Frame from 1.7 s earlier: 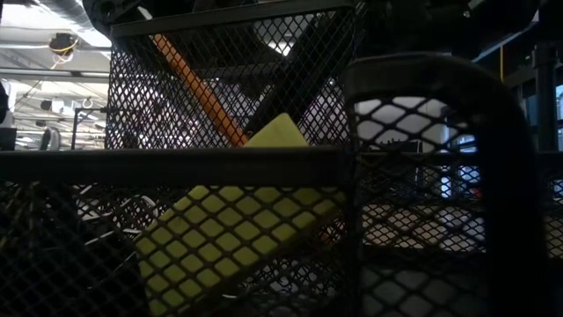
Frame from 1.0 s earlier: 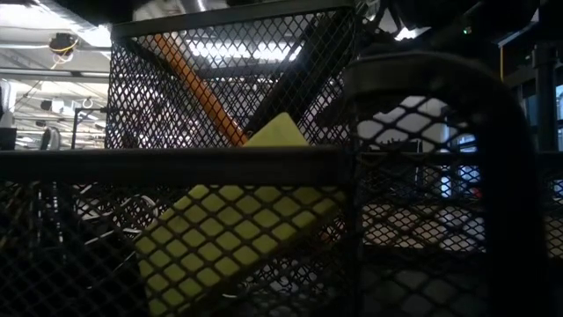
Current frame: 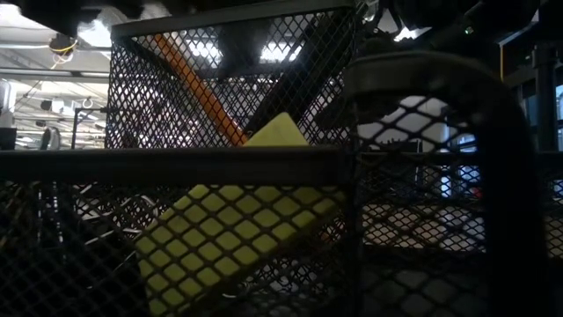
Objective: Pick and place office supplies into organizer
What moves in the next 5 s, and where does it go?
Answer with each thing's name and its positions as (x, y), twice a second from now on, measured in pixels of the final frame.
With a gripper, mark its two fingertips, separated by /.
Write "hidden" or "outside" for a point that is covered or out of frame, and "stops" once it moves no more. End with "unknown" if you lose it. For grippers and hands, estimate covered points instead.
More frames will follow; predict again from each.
black mesh desk organizer: (264, 185) (257, 186) (248, 180) (246, 187) stops
black marker: hidden (209, 106) (219, 101) (235, 105) (207, 120) (207, 124) stops
yellow sticky note pad: (238, 216) (227, 216) (215, 209) (216, 216) stops
left gripper: (227, 75)/(246, 70) (208, 93)/(228, 94) (207, 94)/(233, 95) (198, 85)/(248, 85) (199, 76)/(237, 77) (203, 82)/(242, 88) (207, 88)/(246, 99) (220, 103)/(255, 109) (233, 119)/(264, 119) (242, 145)/(277, 145) (251, 180)/(290, 180)
right gripper: (312, 122)/(330, 125) (312, 122)/(330, 125) (312, 122)/(330, 125) (312, 122)/(330, 125) (313, 123)/(331, 127) (315, 132)/(337, 136) (317, 141)/(343, 145) (317, 161)/(345, 163) (317, 180)/(347, 180) (317, 185)/(347, 185) (317, 189)/(347, 189)

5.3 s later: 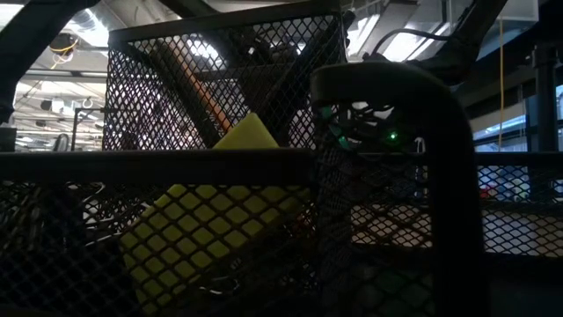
left gripper: (251, 194)/(290, 194) (251, 194)/(290, 194) (251, 194)/(290, 194) (251, 194)/(290, 194) (255, 193)/(293, 193) (267, 190)/(300, 190) (276, 189)/(307, 189) stops
right gripper: (317, 189)/(347, 189) (317, 189)/(347, 189) (317, 189)/(347, 189) (317, 189)/(347, 189) (317, 189)/(347, 189) (317, 189)/(347, 189) (317, 189)/(347, 189) (307, 187)/(337, 187) (297, 188)/(326, 188) (295, 194)/(321, 194) (295, 194)/(321, 194)

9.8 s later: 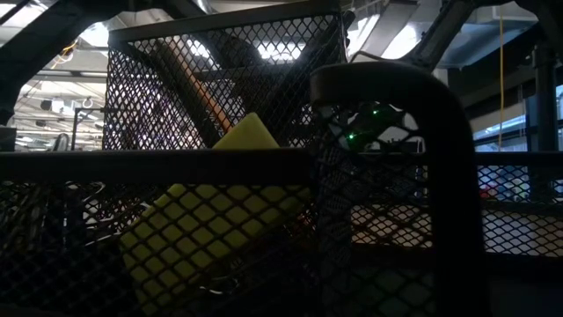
yellow-handled scissors: hidden hidden hidden (296, 111) (299, 28) hidden hidden hidden hidden hidden hidden
left gripper: (283, 189)/(297, 189) (283, 189)/(297, 189) (279, 170)/(293, 170) (267, 111)/(282, 110) (259, 42)/(277, 40) outside outside outside outside outside outside
right gripper: (295, 194)/(321, 194) (295, 194)/(321, 194) (303, 187)/(329, 187) (318, 190)/(344, 190) (321, 194)/(347, 194) (321, 193)/(347, 193) (319, 188)/(346, 188) (318, 184)/(344, 184) (316, 173)/(342, 174) (311, 138)/(337, 140) (306, 102)/(332, 106)

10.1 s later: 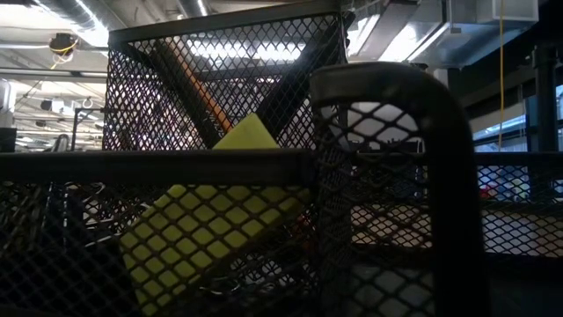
yellow-handled scissors: hidden hidden (262, 13) (267, 33) (272, 53) (268, 64) (263, 72) (259, 77) stops
black marker: (207, 128) (207, 128) (204, 126) (204, 120) (204, 114) (203, 116) (201, 119) stops
yellow sticky note pad: (216, 216) (216, 216) (216, 216) (216, 216) (216, 216) (211, 219) (204, 223) stops

